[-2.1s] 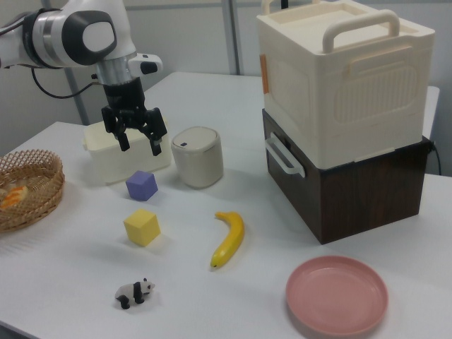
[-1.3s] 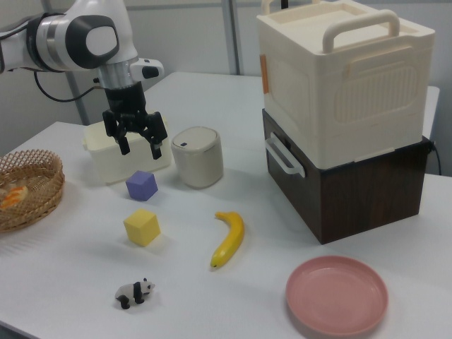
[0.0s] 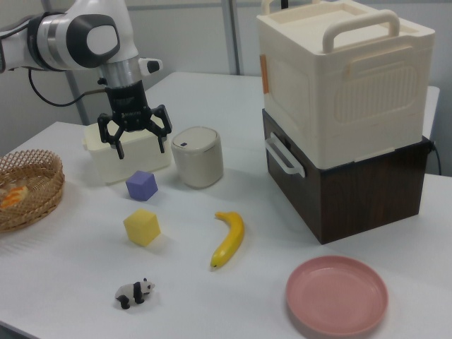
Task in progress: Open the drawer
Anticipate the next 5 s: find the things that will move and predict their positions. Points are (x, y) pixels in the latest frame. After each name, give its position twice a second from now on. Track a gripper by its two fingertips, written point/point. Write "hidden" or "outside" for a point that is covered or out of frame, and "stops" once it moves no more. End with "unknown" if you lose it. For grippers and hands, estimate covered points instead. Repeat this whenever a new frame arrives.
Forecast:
gripper: (162, 152)/(125, 158) (180, 144)/(145, 155) (218, 135)/(188, 152) (239, 132)/(212, 153) (267, 147)/(244, 168) (286, 154)/(266, 174) (285, 159)/(274, 170) (284, 158)/(278, 164) (284, 158)/(279, 163) (281, 154)/(276, 160) (268, 144)/(263, 149)

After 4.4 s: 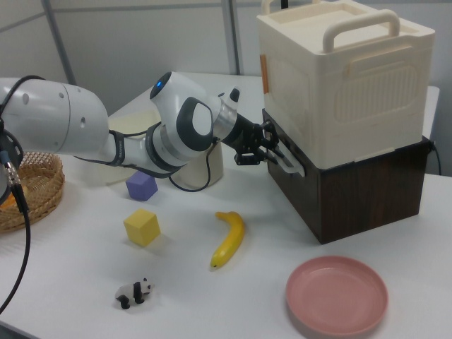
wooden drawer with white handle: (324, 147) (324, 147) (324, 147) (324, 147) (324, 147) (324, 147) (324, 147) (324, 147) (314, 151) (305, 155) (295, 158)
gripper: (282, 156)/(278, 161) (270, 143)/(265, 149) (269, 151)/(264, 156) (275, 145)/(261, 160) (280, 153)/(267, 168) (285, 152)/(276, 162) (283, 157)/(279, 162) (283, 157)/(279, 162) (277, 159)/(273, 164) (264, 164)/(260, 168) (250, 167)/(246, 171)

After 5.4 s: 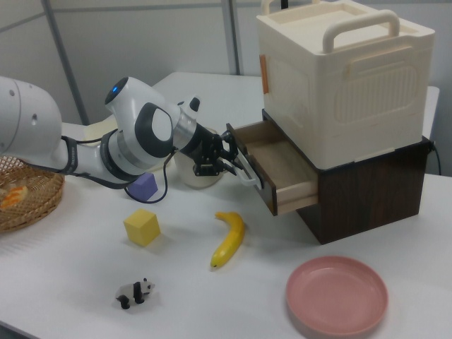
wooden drawer with white handle: (287, 161) (283, 162) (278, 164) (274, 165) stops
gripper: (242, 168)/(238, 172) (233, 171)/(228, 175) (229, 171)/(225, 175) (228, 166)/(216, 178) (227, 161)/(209, 177) (228, 158)/(207, 176) (218, 150)/(193, 164) (186, 144)/(161, 145) (163, 154)/(136, 153) (160, 149)/(131, 145) (168, 150)/(138, 146)

